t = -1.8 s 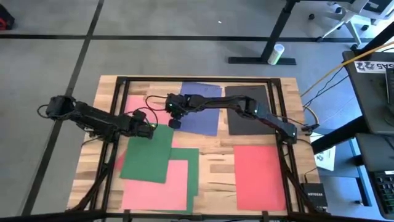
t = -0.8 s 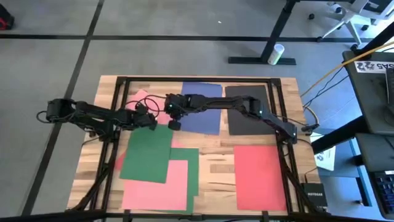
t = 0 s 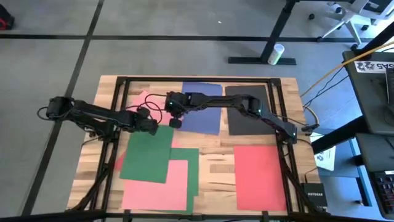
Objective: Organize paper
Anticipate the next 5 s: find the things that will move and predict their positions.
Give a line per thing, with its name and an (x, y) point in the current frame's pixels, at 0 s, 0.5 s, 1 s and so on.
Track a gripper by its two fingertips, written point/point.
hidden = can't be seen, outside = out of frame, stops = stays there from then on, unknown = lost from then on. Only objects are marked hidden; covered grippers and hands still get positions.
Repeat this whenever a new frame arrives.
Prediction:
green paper sheet: (148, 153) (148, 153) (149, 150) (150, 147) (150, 148) (151, 148) (153, 152) (156, 157) stops
pink paper sheet: (155, 184) (155, 184) (155, 184) (155, 184) (155, 184) (155, 184) (156, 189) (157, 194) stops
green paper stack: (167, 180) (167, 180) (167, 180) (167, 180) (167, 180) (167, 180) (168, 184) (170, 188) stops
left gripper: (150, 121)/(149, 124) (148, 122)/(147, 125) (149, 118)/(148, 121) (150, 119)/(150, 121) (152, 135)/(151, 137) (153, 151)/(151, 153) (154, 166)/(152, 168) (154, 177)/(152, 180) stops

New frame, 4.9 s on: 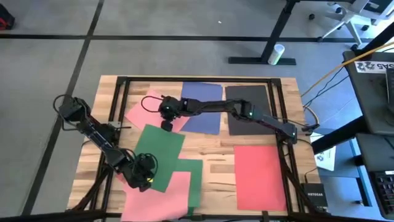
green paper sheet: (155, 158) (152, 156) (148, 152) stops
pink paper sheet: (156, 195) (154, 192) (152, 186) stops
left gripper: (153, 179)/(151, 181) (153, 179)/(151, 181) (154, 175)/(152, 178) (156, 169)/(154, 172) (155, 167)/(153, 170) (155, 163)/(153, 166) (149, 136)/(148, 139) (149, 124)/(148, 127) (147, 117)/(147, 120) (145, 113)/(145, 116) (144, 110)/(144, 113)
right gripper: (171, 110)/(170, 113) (172, 106)/(171, 109) (172, 104)/(172, 108) (176, 104)/(176, 108) (179, 106)/(179, 110) (178, 107)/(178, 111) (179, 106)/(179, 110) (179, 106)/(179, 110) (179, 106)/(179, 110) (179, 108)/(179, 111) (178, 110)/(178, 114)

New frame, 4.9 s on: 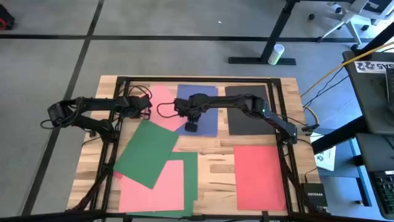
left gripper: (143, 111)/(143, 113) (144, 107)/(144, 110) (151, 102)/(151, 104) (161, 101)/(162, 104) (158, 109)/(158, 111) (156, 113)/(155, 116) (151, 113)/(151, 116) (146, 113)/(146, 116) (142, 113)/(142, 115) stops

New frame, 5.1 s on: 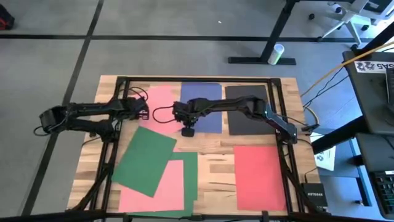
left gripper: (142, 111)/(142, 113) (146, 103)/(146, 106) (149, 95)/(150, 98) (149, 89)/(150, 91) (145, 84)/(147, 86) (148, 93)/(149, 95) (151, 101)/(152, 104) (152, 105)/(152, 108) stops

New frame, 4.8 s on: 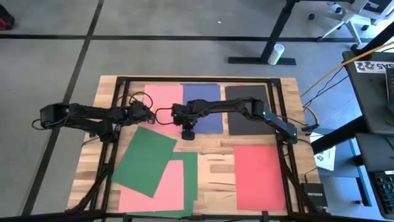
right gripper: (180, 115)/(180, 118) (181, 113)/(181, 116) (181, 111)/(181, 115) (182, 112)/(182, 115) (182, 112)/(182, 115) (182, 112)/(182, 115) (185, 112)/(185, 116) (197, 113)/(196, 117) (202, 114)/(201, 118) (202, 114)/(201, 118) (193, 105)/(190, 118)

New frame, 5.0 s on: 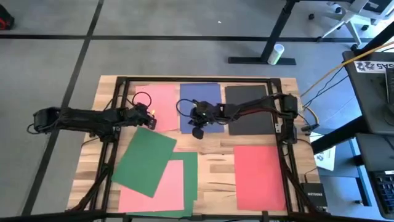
pink paper sheet: (156, 109) (155, 108) (153, 107) (152, 107) (152, 107) (152, 107) (151, 107) stops
left gripper: (154, 110)/(154, 113) (152, 113)/(152, 116) (151, 117)/(150, 119) (151, 120)/(150, 122) (152, 125)/(151, 127) (152, 129)/(151, 131) (152, 130)/(151, 133) (152, 131)/(151, 134) (152, 134)/(151, 137) (151, 141)/(150, 144) (146, 154)/(145, 157)
right gripper: (193, 105)/(190, 118) (191, 106)/(188, 119) (188, 106)/(186, 121) (185, 104)/(181, 119) (180, 104)/(176, 120) (177, 104)/(174, 120) (175, 104)/(172, 119) (172, 108)/(170, 123) (172, 118)/(172, 133) (177, 139)/(179, 154) (182, 157)/(185, 173)

